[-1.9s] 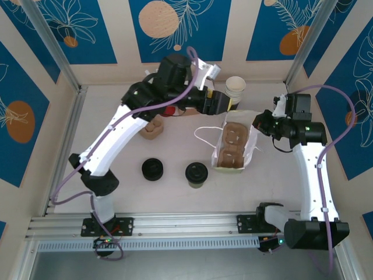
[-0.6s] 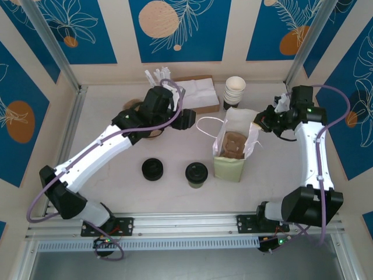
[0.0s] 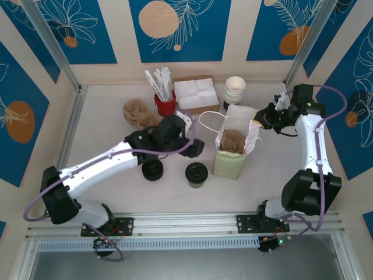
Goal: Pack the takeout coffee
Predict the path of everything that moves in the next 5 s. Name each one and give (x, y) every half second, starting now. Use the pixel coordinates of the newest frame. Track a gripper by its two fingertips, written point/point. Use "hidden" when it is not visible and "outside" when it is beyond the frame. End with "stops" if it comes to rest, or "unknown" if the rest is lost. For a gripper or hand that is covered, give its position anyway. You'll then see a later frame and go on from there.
robot's left gripper: (181, 135)/(200, 144) (188, 156)/(206, 171) (188, 163)/(207, 174) (189, 165)/(210, 175) (186, 166)/(207, 175) (187, 167)/(207, 174) (188, 169)/(206, 176) (188, 169)/(205, 176) (189, 169)/(206, 175) stops

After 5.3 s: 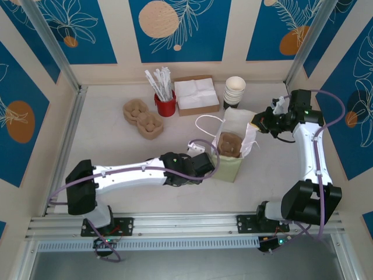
light green paper bag: (232, 143) (230, 141) (223, 141) (213, 141) (209, 142) (206, 143) (205, 144) (205, 146) (206, 147) (208, 149) (209, 155)
green coffee cup with black lid: hidden hidden (182, 127) (191, 120) (199, 122) (205, 128) (209, 133) (210, 134) (210, 136) (211, 140) (210, 144)
brown pulp cup carrier: (228, 152) (226, 150) (220, 150) (211, 150) (206, 151) (204, 152) (202, 153) (203, 155) (204, 157) (205, 159) (207, 165)
robot's left gripper: (185, 165)/(199, 170) (178, 149)/(193, 155) (168, 129)/(184, 136) (173, 113)/(190, 121) (193, 113)/(209, 120) (202, 118)/(217, 124) (203, 125)/(217, 131) (203, 127)/(217, 132) (205, 129)/(219, 135) (205, 133)/(218, 139) (204, 138)/(216, 145)
robot's right gripper: (251, 123)/(251, 123) (252, 122)/(252, 122) (248, 122)/(248, 122) (238, 123)/(238, 123) (230, 124)/(230, 124) (229, 123)/(230, 124) (228, 125)/(228, 125) (228, 127)/(228, 127) (228, 127)/(228, 127) (228, 131)/(228, 131) (228, 137)/(229, 137)

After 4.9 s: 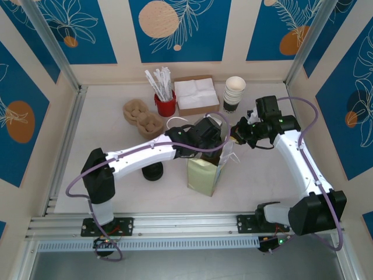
light green paper bag: (209, 155) (213, 157) (208, 152) (203, 147) (198, 145) (196, 149) (196, 149) (196, 150) (197, 148) (198, 147) (200, 147)
green coffee cup with black lid: (210, 144) (214, 143) (210, 140) (205, 136) (200, 135) (199, 138) (197, 141) (197, 139) (198, 138) (199, 138) (201, 139)
brown pulp cup carrier: (206, 164) (209, 166) (205, 161) (201, 156) (196, 154) stops
robot's left gripper: (204, 138)/(216, 145) (206, 135)/(218, 141) (202, 134)/(215, 141) (198, 118)/(212, 125) (191, 129)/(205, 136) (191, 130)/(204, 138) (189, 132)/(201, 141) (189, 131)/(200, 139) (189, 130)/(202, 138) (191, 130)/(203, 137) (195, 130)/(207, 137)
robot's right gripper: (229, 137)/(229, 137) (232, 139)/(232, 139) (226, 130)/(226, 131) (219, 119)/(219, 119) (214, 126)/(214, 126) (211, 129)/(212, 129) (210, 130)/(210, 130) (207, 131)/(208, 131) (209, 128)/(209, 128) (210, 127)/(210, 127) (212, 126)/(212, 126)

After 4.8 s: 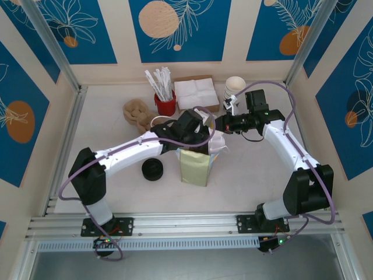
light green paper bag: (199, 147) (202, 147) (205, 146) (207, 146) (208, 144) (209, 144) (210, 145) (212, 146) (214, 146) (216, 148) (217, 149)
green coffee cup with black lid: (200, 139) (202, 138) (205, 138) (207, 136) (208, 133) (209, 132) (211, 134) (212, 137) (214, 139) (214, 139) (216, 141)
brown pulp cup carrier: (197, 156) (200, 156) (203, 156) (206, 156) (207, 152) (207, 152) (208, 154) (209, 155) (210, 157) (212, 158) (213, 159)
robot's left gripper: (193, 131)/(205, 138) (197, 133)/(208, 140) (198, 135)/(209, 141) (201, 127)/(213, 134) (199, 125)/(211, 132) (200, 124)/(212, 131) (202, 127)/(214, 134) (206, 129)/(217, 135) (209, 130)/(220, 136) stops
robot's right gripper: (211, 127)/(211, 127) (217, 121)/(217, 121) (223, 124)/(223, 124) (223, 124)/(223, 124) (223, 126)/(223, 127) (223, 125)/(223, 125) (223, 125)/(223, 125) (226, 126)/(226, 127) (229, 128)/(229, 128) (231, 129)/(232, 129) (236, 131)/(236, 131)

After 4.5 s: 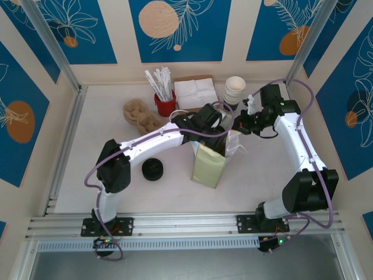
green coffee cup with black lid: (214, 139) (216, 141) (217, 143) (218, 145) (218, 145) (219, 146) (219, 147) stops
robot's left gripper: (208, 131)/(219, 137) (209, 130)/(220, 137) (211, 134)/(222, 141) (212, 137)/(222, 144) (213, 137)/(223, 144) (213, 138)/(224, 144) (213, 138)/(223, 144) (214, 138)/(224, 144) (212, 138)/(224, 145) (210, 136)/(225, 145) (213, 132)/(229, 142)
robot's right gripper: (231, 129)/(232, 129) (236, 131)/(236, 131) (236, 132)/(236, 132) (236, 132)/(236, 132) (235, 132)/(236, 132) (235, 132)/(235, 132) (234, 131)/(234, 132) (234, 132)/(234, 132) (234, 132)/(234, 132) (236, 134)/(236, 134) (238, 135)/(239, 135)

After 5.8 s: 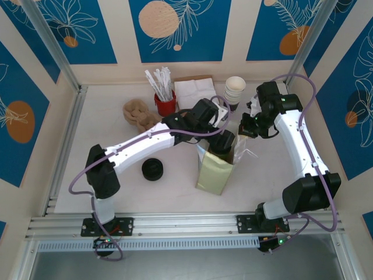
light green paper bag: (220, 153) (220, 151) (217, 149) (212, 149) (209, 150) (204, 149) (199, 148) stops
green coffee cup with black lid: (220, 151) (222, 148) (219, 142) (209, 140) (207, 142) (203, 144) (199, 145) stops
brown pulp cup carrier: (217, 164) (220, 162) (218, 157) (210, 154) (208, 156) (204, 157) (200, 158) stops
robot's left gripper: (214, 130)/(230, 139) (221, 113)/(237, 122) (185, 83)/(206, 88) (169, 92)/(190, 96) (161, 94)/(183, 97) (152, 99)/(175, 99) (146, 100)/(168, 99) (144, 91)/(165, 90) (187, 106)/(200, 109) (184, 110)/(198, 112) (154, 81)/(170, 78)
robot's right gripper: (241, 134)/(241, 134) (240, 133)/(240, 133) (233, 127)/(233, 127) (225, 127)/(226, 127) (223, 128)/(223, 128) (218, 127)/(218, 128) (211, 126)/(212, 127) (210, 119)/(215, 121) (216, 120)/(220, 123) (216, 122)/(221, 124) (230, 93)/(235, 95)

